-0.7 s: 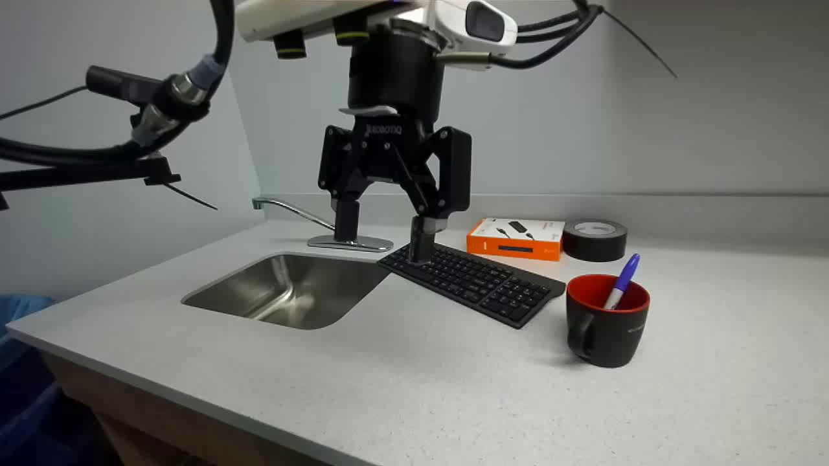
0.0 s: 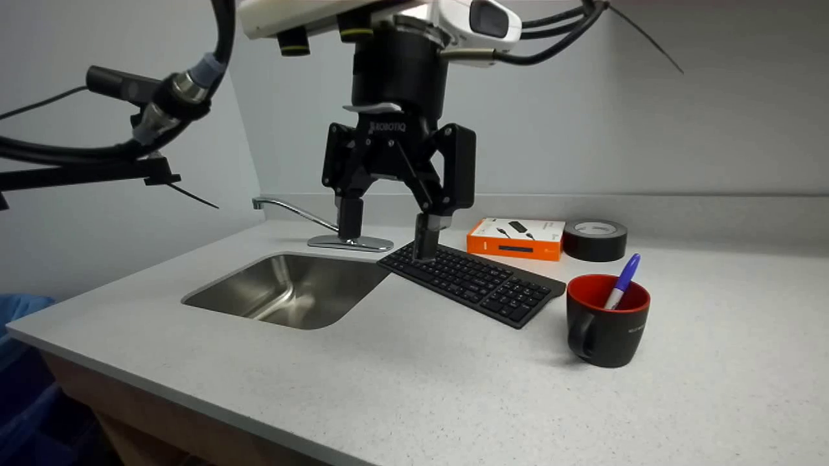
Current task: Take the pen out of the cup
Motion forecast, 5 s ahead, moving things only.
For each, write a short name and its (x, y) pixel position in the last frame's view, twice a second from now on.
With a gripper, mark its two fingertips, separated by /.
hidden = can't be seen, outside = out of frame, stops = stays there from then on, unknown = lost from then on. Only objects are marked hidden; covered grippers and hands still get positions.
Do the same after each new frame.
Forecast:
blue-capped marker pen: (613, 299) (613, 299) (613, 299) (613, 299) (613, 299) (613, 299) (607, 286) (599, 268) (561, 235) (475, 249) (427, 329)
black robot gripper: (350, 238)/(424, 259) (449, 229)/(538, 252) (548, 220)/(652, 246) (591, 227)/(692, 252) (595, 246)/(682, 266) (600, 264)/(672, 280) (603, 255)/(655, 266) (605, 232)/(634, 239) (574, 199)/(590, 204) (495, 219)/(509, 223) (452, 306)/(464, 310)

